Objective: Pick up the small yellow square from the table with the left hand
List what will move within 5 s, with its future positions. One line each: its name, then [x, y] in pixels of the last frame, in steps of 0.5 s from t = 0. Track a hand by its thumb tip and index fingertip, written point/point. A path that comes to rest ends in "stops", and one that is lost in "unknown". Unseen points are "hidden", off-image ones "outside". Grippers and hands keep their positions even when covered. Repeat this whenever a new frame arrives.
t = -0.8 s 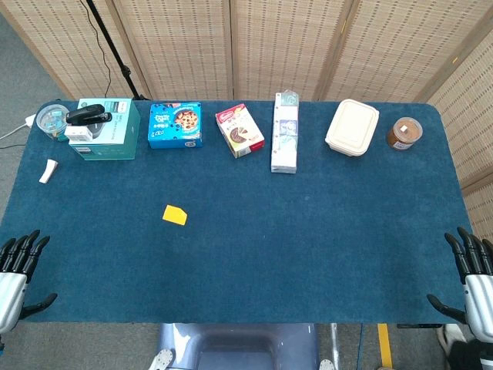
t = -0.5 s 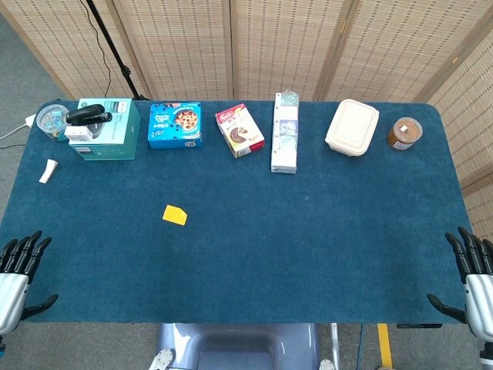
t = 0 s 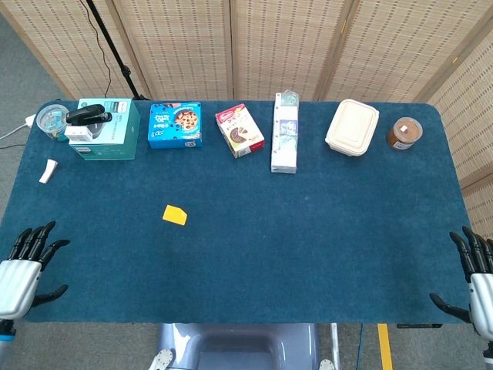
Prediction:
left robot hand: [67, 286]/[69, 241] [123, 246]/[133, 222] [158, 229]/[167, 211] [175, 223]/[183, 210] [180, 221]/[188, 210] [183, 223]/[190, 211] [182, 223]/[188, 212] [182, 220]/[186, 214] [182, 220]/[186, 214] [180, 218]/[184, 214] [174, 218]/[177, 214]
right robot hand: [431, 294]/[451, 232] [434, 292]/[456, 230] [438, 290]/[461, 228] [438, 288]/[461, 227] [439, 288]/[463, 227] [440, 287]/[465, 226] stops

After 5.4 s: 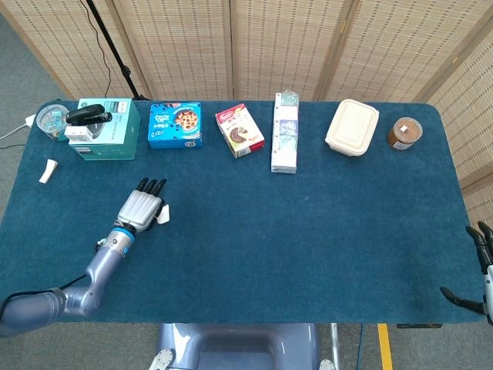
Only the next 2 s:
small yellow square: [162, 214] [146, 214] [167, 205] [186, 188] [162, 179]
left robot hand: [155, 219]/[157, 215] [139, 217]/[141, 213] [158, 218]/[166, 202] [166, 226]/[184, 190] [142, 235]/[159, 186]

